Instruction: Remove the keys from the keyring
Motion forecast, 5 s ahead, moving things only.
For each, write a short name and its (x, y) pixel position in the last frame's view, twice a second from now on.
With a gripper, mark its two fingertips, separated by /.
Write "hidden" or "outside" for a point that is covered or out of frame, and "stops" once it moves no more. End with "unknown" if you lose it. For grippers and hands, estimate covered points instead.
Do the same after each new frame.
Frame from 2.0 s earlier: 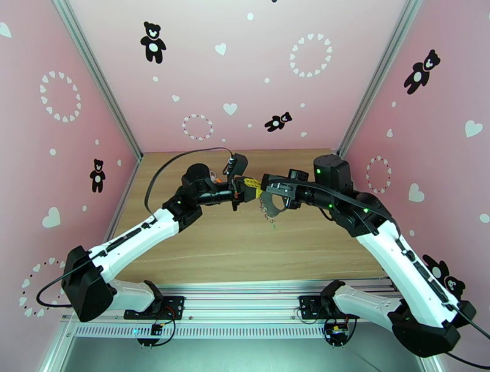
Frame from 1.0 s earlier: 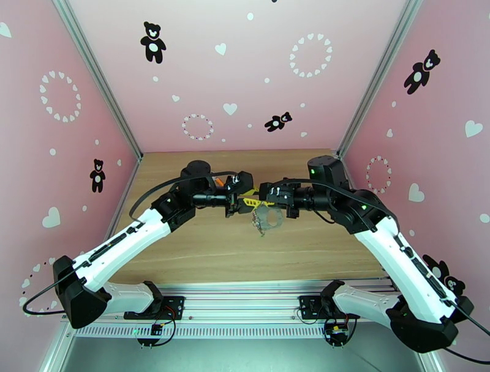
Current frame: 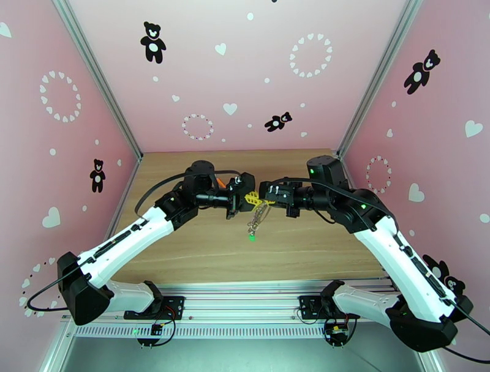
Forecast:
metal key holder plate with rings: (260, 215) (264, 213) (264, 211) (262, 212) (259, 212) (266, 216) (267, 220) (267, 217) (251, 199) (245, 189) (246, 184)
key with green tag: (252, 236) (251, 231) (260, 232) (261, 230) (252, 232) (258, 231) (272, 250) (273, 249) (258, 221) (250, 212) (250, 213)
left gripper: (261, 197)/(263, 202) (260, 196)/(261, 199) (260, 195)/(260, 197) (258, 193)/(260, 203) (260, 194)/(263, 203) (262, 198)/(262, 201) (259, 200)/(259, 201) (256, 193)/(256, 194) (240, 182)/(240, 184) (232, 175)/(232, 177) (230, 170)/(230, 172)
right gripper: (260, 197)/(260, 201) (261, 196)/(261, 199) (261, 195)/(261, 198) (261, 196)/(261, 199) (260, 197)/(260, 200) (262, 199)/(262, 202) (263, 199)/(263, 204) (268, 191)/(269, 201) (278, 215)/(277, 225) (278, 217)/(275, 228) (272, 207)/(267, 219)

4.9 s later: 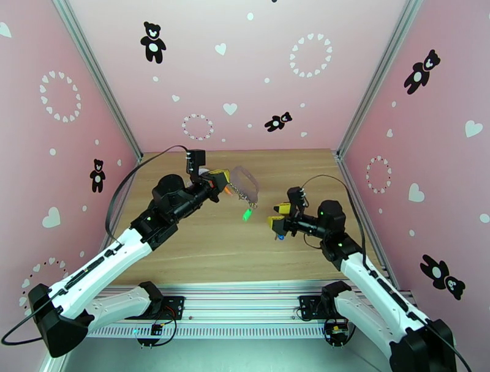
metal key holder plate with rings: (244, 185) (251, 181) (257, 177) (256, 175) (251, 173) (251, 183) (256, 213) (257, 211) (259, 228) (254, 226) (253, 224)
key with green tag: (248, 214) (256, 211) (263, 210) (266, 211) (268, 207) (268, 204) (266, 201) (263, 207) (258, 209) stops
left gripper: (229, 171)/(229, 173) (234, 166)/(234, 167) (239, 161)/(239, 163) (237, 159)/(237, 161) (231, 159)/(231, 160) (223, 170)/(225, 172) (212, 200)/(221, 203) (234, 207)/(240, 221) (244, 213)/(249, 228) (248, 209)/(251, 220) (250, 207)/(252, 216)
right gripper: (273, 208)/(268, 219) (268, 204)/(263, 221) (263, 203)/(260, 222) (263, 207)/(261, 222) (263, 205)/(262, 213) (264, 203)/(263, 207) (265, 201)/(264, 203) (261, 208)/(260, 210) (256, 211)/(255, 214) stops

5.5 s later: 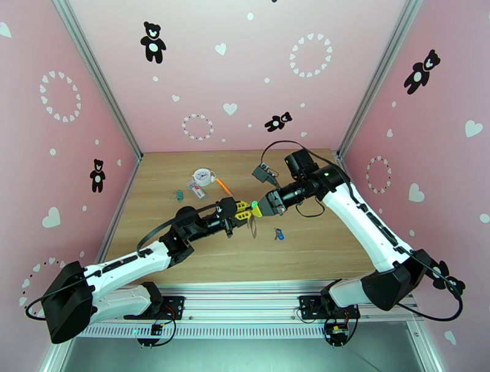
key with green tag: (255, 205) (255, 205) (256, 209) (255, 214) (255, 218) (256, 218) (255, 218) (257, 216) (256, 215) (251, 213) (249, 205)
left gripper: (251, 206)/(252, 212) (252, 204)/(252, 208) (253, 204)/(253, 206) (253, 208)/(252, 209) (252, 211)/(251, 213) (254, 211)/(253, 212) (253, 211)/(252, 213) (254, 209)/(254, 210) (254, 207)/(253, 208) (244, 201)/(245, 206) (235, 193)/(238, 202)
right gripper: (252, 208)/(251, 210) (253, 207)/(252, 209) (255, 206)/(255, 209) (258, 202)/(257, 209) (259, 198)/(258, 209) (257, 202)/(256, 209) (255, 204)/(255, 210) (256, 204)/(257, 208) (256, 203)/(256, 206) (255, 200)/(255, 203) (257, 193)/(257, 195)

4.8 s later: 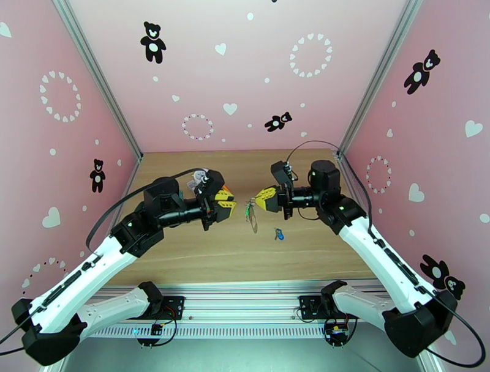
metal key holder plate with rings: (253, 217) (255, 209) (250, 210) (253, 207) (251, 208) (245, 211) (250, 213) (255, 214) (259, 216) (264, 218) (264, 218)
key with green tag: (247, 211) (251, 198) (250, 198) (251, 197) (249, 198) (244, 200) (245, 202) (248, 203) (253, 206) (259, 208) (262, 209)
left gripper: (234, 196)/(237, 204) (239, 189)/(243, 199) (248, 185)/(251, 194) (253, 188)/(253, 192) (251, 189)/(251, 191) (248, 193)/(248, 195) (249, 196)/(248, 197) (250, 194)/(250, 198) (252, 190)/(252, 198) (253, 186)/(254, 199) (255, 187)/(256, 202)
right gripper: (254, 197)/(254, 200) (259, 187)/(259, 189) (256, 187)/(256, 189) (256, 187)/(256, 190) (257, 185)/(255, 193) (252, 187)/(251, 196) (250, 192)/(250, 198) (252, 195)/(252, 197) (258, 196)/(258, 198) (264, 196)/(264, 199) (265, 196)/(265, 199)

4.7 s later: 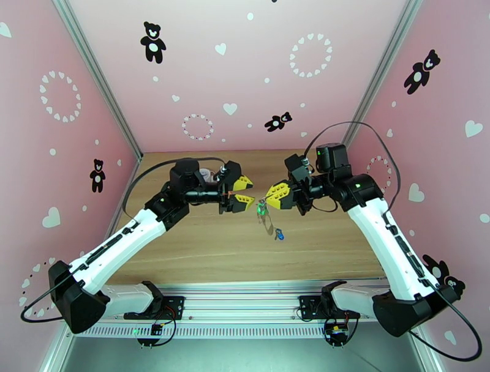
metal key holder plate with rings: (265, 218) (263, 218) (262, 218) (260, 218) (256, 214) (251, 209) (249, 207) (250, 207) (248, 208) (245, 206) (240, 203)
key with green tag: (260, 209) (263, 209) (265, 210) (268, 210) (264, 204) (260, 198) (258, 195) (256, 195) (255, 198) (255, 203) (254, 205)
left gripper: (253, 184)/(254, 199) (256, 189)/(257, 203) (259, 193)/(259, 207) (262, 197)/(261, 210) (260, 194)/(259, 203) (259, 190)/(257, 196) (257, 188)/(255, 192) (255, 188)/(254, 192) (252, 192)/(253, 198) (247, 196)/(250, 204) (243, 196)/(247, 204)
right gripper: (266, 197)/(266, 200) (264, 196)/(264, 199) (263, 195)/(263, 198) (261, 194)/(261, 197) (260, 192)/(258, 200) (259, 191)/(255, 202) (257, 191)/(254, 200) (255, 191)/(255, 195) (255, 194)/(255, 196) (253, 197)/(253, 199) (250, 198)/(250, 200)

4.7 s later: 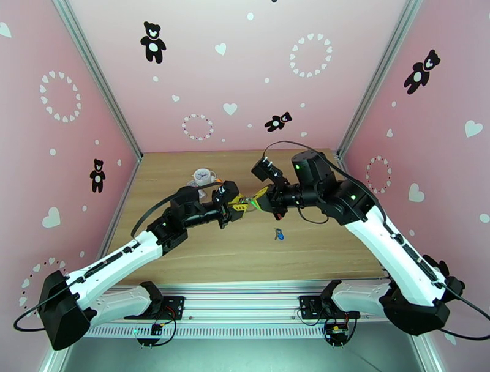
metal key holder plate with rings: (243, 204) (238, 201) (238, 206) (246, 216) (251, 219) (248, 216) (246, 213) stops
left gripper: (245, 197)/(248, 205) (242, 195)/(246, 203) (238, 195)/(244, 205) (235, 200)/(242, 212) (237, 203)/(243, 216) (241, 200)/(248, 213) (245, 198)/(250, 209) (246, 198)/(250, 208) stops

